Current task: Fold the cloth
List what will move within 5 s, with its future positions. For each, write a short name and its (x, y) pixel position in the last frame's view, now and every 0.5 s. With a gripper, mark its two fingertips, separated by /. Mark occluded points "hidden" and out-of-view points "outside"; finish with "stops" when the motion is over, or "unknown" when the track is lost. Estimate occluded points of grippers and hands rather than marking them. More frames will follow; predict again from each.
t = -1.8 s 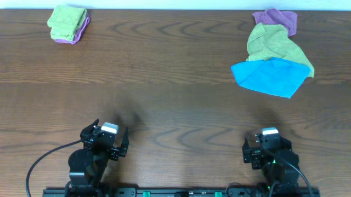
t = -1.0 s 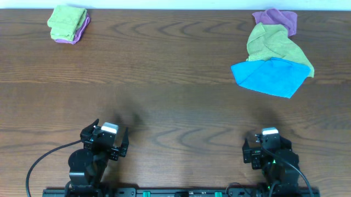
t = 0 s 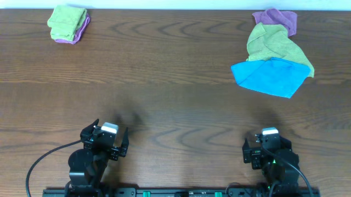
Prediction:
blue cloth: (271, 76) (271, 76) (271, 76) (271, 76) (271, 76) (271, 76) (271, 76) (271, 76) (270, 74) (265, 61) (236, 62)
robot's right gripper: (246, 140)/(275, 135) (263, 105)/(292, 108) (269, 76)/(293, 88) (268, 50)/(289, 65) (265, 48)/(279, 62) (272, 56)/(279, 74) (274, 51)/(278, 65) (274, 52)/(275, 59) (273, 55)/(273, 55) (253, 26)/(253, 26) (204, 27)/(204, 27)

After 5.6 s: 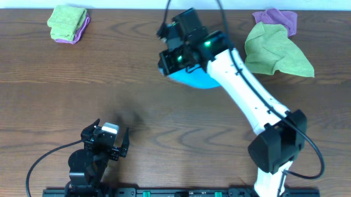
blue cloth: (196, 73) (187, 78) (179, 83) (173, 85) (173, 84) (181, 83) (187, 96) (188, 98) (191, 91) (194, 73) (165, 93)
robot's right gripper: (159, 67)/(159, 67) (175, 98)/(197, 86) (174, 87)/(190, 77) (179, 78)/(192, 70) (186, 79)/(186, 79) (172, 58)/(181, 54) (167, 85)/(189, 71) (193, 92)/(193, 92) (185, 67)/(185, 67) (168, 58)/(170, 57) (145, 91)/(163, 71)

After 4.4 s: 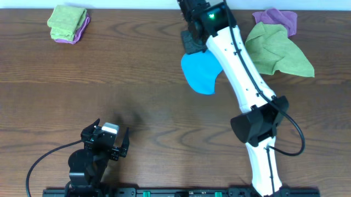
blue cloth: (201, 68) (165, 93) (165, 93) (165, 93) (165, 92) (165, 91) (166, 82) (177, 60) (213, 42) (189, 65) (179, 74)
robot's right gripper: (194, 46)/(194, 46) (136, 93)/(154, 73) (167, 103)/(182, 91) (164, 103)/(173, 97) (166, 104)/(174, 99) (167, 96)/(167, 96) (150, 62)/(150, 62) (187, 40)/(187, 40) (197, 25)/(199, 25) (161, 69)/(179, 52) (200, 68)/(200, 68)

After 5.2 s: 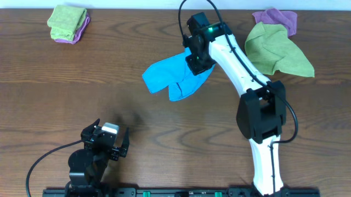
blue cloth: (179, 74) (179, 74) (178, 74) (178, 76) (178, 77) (179, 76) (179, 75) (188, 75) (188, 82) stops
robot's right gripper: (197, 70)/(197, 70) (194, 72)/(194, 72) (198, 80)/(198, 80) (207, 99)/(207, 99) (194, 94)/(194, 94) (201, 72)/(201, 72) (201, 72)/(201, 72) (213, 76)/(213, 76) (211, 93)/(211, 93) (210, 94)/(210, 94) (202, 93)/(202, 93)

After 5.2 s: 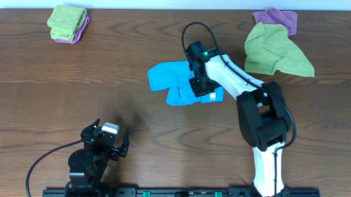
blue cloth: (186, 82) (188, 81) (188, 81) (192, 86) stops
robot's left gripper: (101, 119)/(128, 128) (101, 119)/(128, 128) (101, 119)/(128, 128) (101, 119)/(128, 128) (101, 119)/(128, 128) (101, 119)/(128, 128) (125, 117)/(147, 135) (132, 116)/(153, 139) (125, 92)/(144, 95) (144, 76)/(158, 73) (146, 83)/(159, 80)
robot's right gripper: (204, 93)/(204, 93) (213, 94)/(213, 94) (213, 90)/(213, 90) (216, 98)/(216, 98) (227, 108)/(227, 108) (212, 88)/(238, 86) (217, 91)/(244, 88) (223, 94)/(253, 89) stops

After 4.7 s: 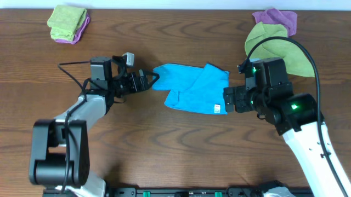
blue cloth: (194, 88) (194, 88) (194, 88) (194, 88) (194, 88) (194, 88) (194, 88) (190, 86) (184, 84) stops
robot's left gripper: (145, 79)/(158, 77) (145, 84)/(159, 81) (151, 85)/(163, 83) (155, 90)/(167, 87) (154, 90)/(164, 87) (154, 88)/(161, 86) (158, 88)/(162, 87) (159, 81)/(159, 81) (153, 38)/(154, 38) (152, 61)/(161, 57) (159, 81)/(159, 81)
robot's right gripper: (224, 95)/(253, 90) (224, 95)/(253, 90) (224, 95)/(253, 91) (224, 95)/(253, 91) (224, 93)/(253, 90) (224, 93)/(253, 90) (224, 93)/(253, 90) (225, 95)/(252, 91) (222, 95)/(246, 92) (230, 89)/(231, 89) (220, 85)/(220, 85)

